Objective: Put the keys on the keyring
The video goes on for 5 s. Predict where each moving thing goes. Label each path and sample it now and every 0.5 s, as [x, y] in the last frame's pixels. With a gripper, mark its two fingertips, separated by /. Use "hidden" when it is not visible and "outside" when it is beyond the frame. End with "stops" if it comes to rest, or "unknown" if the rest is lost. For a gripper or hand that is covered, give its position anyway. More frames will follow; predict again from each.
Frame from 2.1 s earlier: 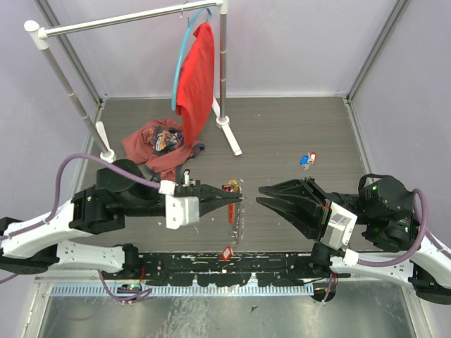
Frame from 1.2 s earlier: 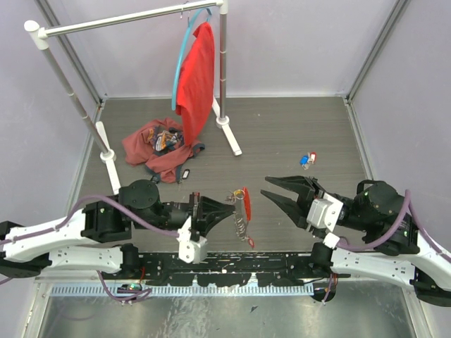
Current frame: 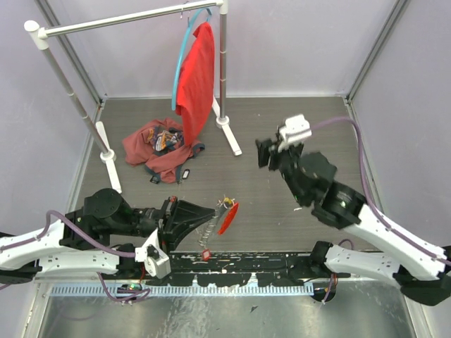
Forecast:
keyring with red handle and keys: [219, 220] [216, 215] [221, 210] [223, 211] [226, 210] [228, 210] [228, 210] [228, 211] [228, 211] [229, 210] [227, 207]
key with blue tag: hidden [304, 161] [304, 161] [304, 161] [304, 162] [304, 163] [304, 163] [305, 163] hidden hidden [256, 171]
robot's left gripper: [216, 214]/[216, 214] [217, 205]/[217, 205] [224, 203]/[224, 203] [225, 204]/[225, 204] [227, 204]/[227, 204] [227, 204]/[227, 204] [228, 205]/[228, 205] [228, 205]/[228, 205] [229, 205]/[229, 205] [228, 202]/[228, 202] [227, 196]/[227, 196]
robot's right gripper: [259, 139]/[277, 134] [285, 140]/[299, 146] [299, 154]/[311, 161] [302, 164]/[311, 167] [302, 161]/[310, 163] [300, 164]/[306, 164] [301, 164]/[305, 165] [302, 166]/[302, 166] [300, 158]/[300, 158] [254, 177]/[254, 177] [257, 173]/[257, 173]

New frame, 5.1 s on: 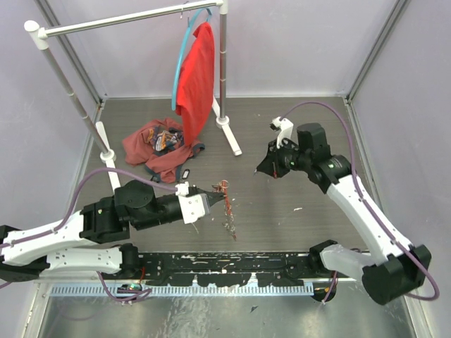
keyring with red handle and keys: [227, 206] [227, 206] [227, 205] [230, 199] [225, 198] [225, 196] stops
key with blue tag: [256, 171] [258, 178] [259, 183] [251, 187] [236, 194] [233, 192] [231, 189] stops
robot's left gripper: [225, 195]/[225, 195] [228, 195]/[228, 195] [226, 190]/[226, 190] [231, 184]/[231, 184] [224, 185]/[224, 185] [225, 178]/[225, 178] stops
robot's right gripper: [259, 169]/[259, 169] [262, 160]/[262, 160] [262, 178]/[262, 178] [253, 185]/[253, 185] [238, 187]/[238, 187] [231, 187]/[231, 187] [230, 187]/[230, 187] [230, 185]/[230, 185] stops

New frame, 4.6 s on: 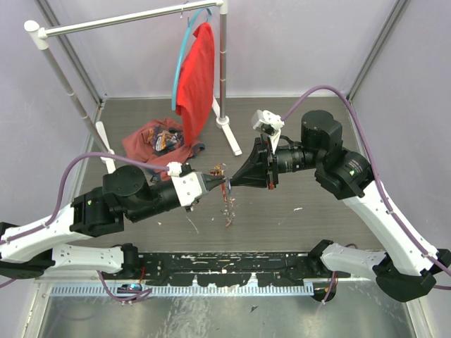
keyring with red handle and keys: [225, 192] [225, 192] [224, 192] [223, 192] [223, 192] [225, 196] [225, 197] [227, 198] [230, 199] [234, 200] [237, 202]
key with blue tag: [229, 187] [229, 189] [228, 188] [227, 188] [226, 187] [226, 187] [226, 188] [232, 192] [235, 192] [239, 192] [243, 193]
robot's left gripper: [225, 178]/[225, 178] [226, 179]/[226, 179] [224, 179]/[224, 179] [224, 179]/[224, 179] [224, 179]/[224, 179] [223, 179]/[223, 179] [222, 178]/[222, 178] [228, 182]/[228, 182] [232, 181]/[232, 181] [239, 183]/[239, 183] [240, 183]/[240, 183]
robot's right gripper: [231, 182]/[231, 182] [230, 182]/[230, 182] [230, 181]/[230, 181] [228, 180]/[228, 180] [228, 180]/[228, 180] [229, 182]/[229, 173] [251, 185]/[253, 160] [246, 182]/[245, 167] [245, 183]/[244, 172] [242, 183]/[241, 175] [242, 182]/[241, 178]

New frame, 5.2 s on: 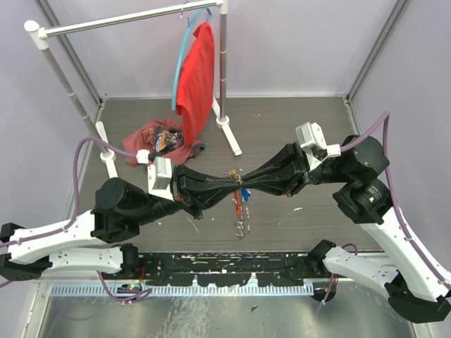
keyring with red handle and keys: [239, 202] [240, 202] [243, 197] [242, 204] [235, 212] [234, 209] [233, 219] [235, 217] [237, 214] [238, 216] [228, 204]
key with blue tag: [245, 194] [246, 195] [248, 190] [247, 194] [242, 204] hidden [238, 209] [241, 210] [243, 211] [242, 212] [231, 202]
robot's left gripper: [240, 183]/[240, 183] [240, 182]/[240, 182] [222, 177]/[225, 187] [219, 184]/[223, 194] [226, 192]/[230, 204] [231, 195]/[234, 209] [230, 195]/[234, 208] [235, 199]/[236, 205] [236, 200]/[238, 205] [238, 202]/[238, 202] [229, 195]/[229, 195]
robot's right gripper: [242, 182]/[241, 179] [243, 182]/[243, 182] [250, 176]/[250, 176] [241, 187]/[241, 187] [239, 194]/[239, 194] [237, 196]/[237, 196] [235, 202]/[235, 202] [239, 202]/[239, 202] [239, 203]/[239, 203] [239, 203]/[239, 203] [236, 193]/[239, 180]

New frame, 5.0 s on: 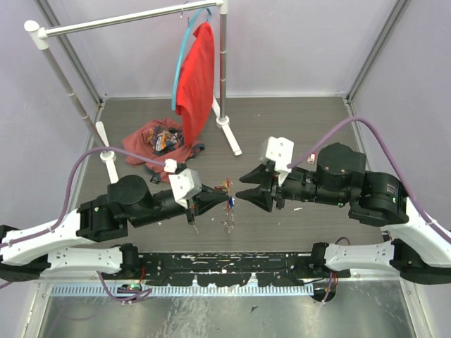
keyring with red handle and keys: [228, 204] [223, 212] [220, 216] [222, 220] [223, 220] [222, 219] [223, 217] [223, 214] [227, 215] [230, 218] [231, 222]
key with blue tag: [231, 202] [224, 203] [222, 207] [225, 213] [224, 213] [224, 212] [224, 211] [225, 210] [229, 209] [231, 212] [233, 216]
robot's left gripper: [229, 195]/[229, 195] [220, 194]/[220, 194] [218, 198]/[218, 198] [222, 203]/[222, 203] [220, 203]/[220, 203] [220, 204]/[220, 204] [219, 204]/[219, 204] [210, 191]/[212, 205] [212, 197]/[215, 209] [223, 203]/[225, 211] [227, 203]/[229, 213]
robot's right gripper: [236, 193]/[239, 180] [222, 203]/[223, 192] [228, 204]/[228, 193] [221, 206]/[221, 198] [221, 207]/[221, 198] [222, 205]/[222, 199] [221, 204]/[221, 204] [223, 201]/[223, 201] [230, 202]/[230, 202] [234, 204]/[234, 204] [233, 208]/[233, 208]

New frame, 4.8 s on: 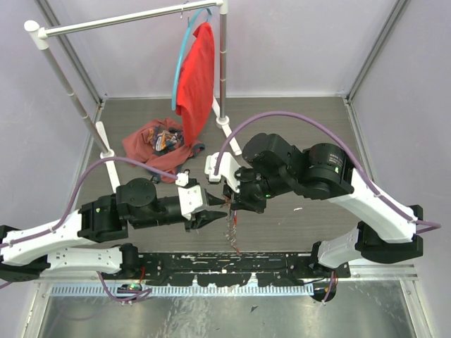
keyring with red handle and keys: [232, 221] [230, 225] [231, 223] [230, 219] [228, 214] [222, 211] [222, 210] [222, 210] [221, 209] [220, 209] [217, 208]
key with blue tag: [233, 215] [233, 218] [235, 218] [233, 213] [229, 207] [224, 204] [222, 205] stops
robot's left gripper: [226, 203]/[228, 213] [228, 202]/[230, 212] [231, 206]/[232, 210] [232, 208]/[232, 208] [226, 202]/[226, 202] [220, 197]/[220, 197] [219, 196]/[219, 196] [219, 195]/[219, 195] stops
robot's right gripper: [233, 207]/[233, 207] [232, 210]/[232, 210] [233, 211]/[233, 211] [233, 211]/[233, 208] [237, 196]/[241, 183] [223, 194]/[227, 186] [222, 194]/[225, 187] [222, 193]/[222, 192] stops

